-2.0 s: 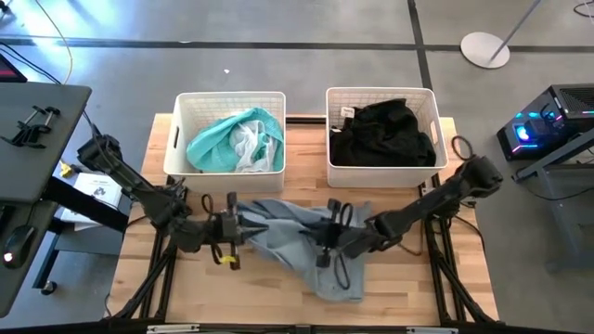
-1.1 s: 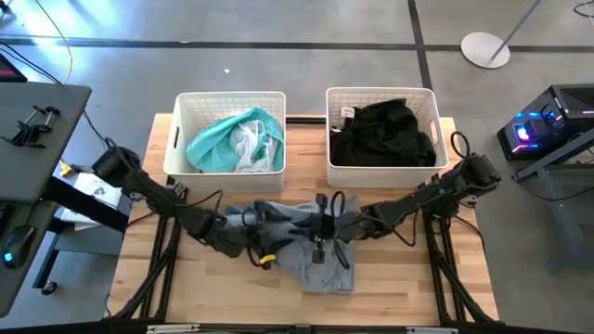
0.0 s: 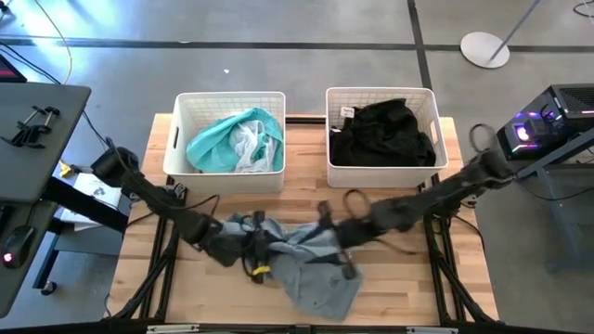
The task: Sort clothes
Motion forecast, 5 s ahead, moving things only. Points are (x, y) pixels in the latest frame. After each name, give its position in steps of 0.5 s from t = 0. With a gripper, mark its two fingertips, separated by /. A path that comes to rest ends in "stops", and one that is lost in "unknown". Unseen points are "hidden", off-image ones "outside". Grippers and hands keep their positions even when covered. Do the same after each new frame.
light blue shirt: (303, 260) (265, 176) (220, 99) (227, 132) (249, 138) (273, 133) (268, 133) (272, 132) (273, 132) (265, 134) (251, 135)
white laundry basket: (226, 142) (226, 142) (226, 142) (226, 142) (245, 139) (269, 135) (268, 135) (268, 135) (268, 135) (261, 135) (248, 136)
robot's left gripper: (290, 243)/(290, 246) (241, 173)/(243, 176) (187, 86)/(190, 88) (193, 120)/(195, 122) (243, 124)/(244, 126) (268, 131)/(270, 138) (250, 114)/(256, 125) (218, 122)/(223, 127) (242, 141)/(243, 144) (214, 127)/(215, 130) (233, 115)/(235, 117)
robot's right gripper: (302, 262)/(296, 245) (361, 309)/(352, 288) (356, 326)/(349, 305) (353, 323)/(347, 303) (338, 305)/(334, 285) (337, 303)/(332, 284) (337, 303)/(332, 283) (333, 297)/(329, 278) (330, 293)/(326, 274) (335, 300)/(331, 281) (331, 292)/(328, 273)

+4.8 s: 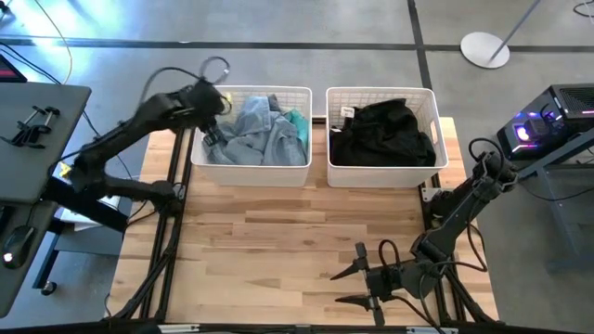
light blue shirt: (255, 135) (244, 136) (232, 138) (228, 137) stops
white laundry basket: (253, 135) (241, 136) (229, 136) stops
robot's left gripper: (208, 115)/(210, 117) (258, 116)/(260, 118) (238, 126)/(240, 129) (225, 118)/(227, 121) (216, 140)/(216, 140) (220, 146)/(220, 146) (211, 150)/(211, 150) (213, 153)/(213, 153) (224, 160)/(224, 160) stops
robot's right gripper: (335, 300)/(331, 281) (326, 283)/(324, 265) (332, 287)/(330, 269) (350, 233)/(354, 219) (382, 189)/(382, 188) (376, 192)/(376, 192) (372, 198)/(372, 198) (373, 193)/(373, 193) (372, 189)/(372, 189) (371, 180)/(371, 180) (372, 179)/(372, 179)

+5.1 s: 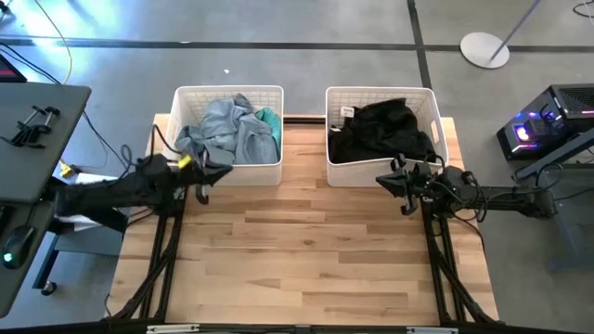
robot's left gripper: (233, 168)/(233, 168) (229, 181)/(229, 181) (226, 184)/(226, 184) (224, 180)/(224, 180) (229, 195)/(229, 195) (238, 209)/(238, 209) (238, 197)/(238, 197) stops
robot's right gripper: (372, 179)/(372, 179) (372, 183)/(372, 183) (371, 191)/(371, 190) (371, 193)/(371, 193) (371, 193)/(371, 193) (371, 194)/(371, 194) (371, 194)/(371, 194) (371, 195)/(371, 195) (373, 199)/(373, 199) (372, 185)/(372, 185) (371, 197)/(371, 197)

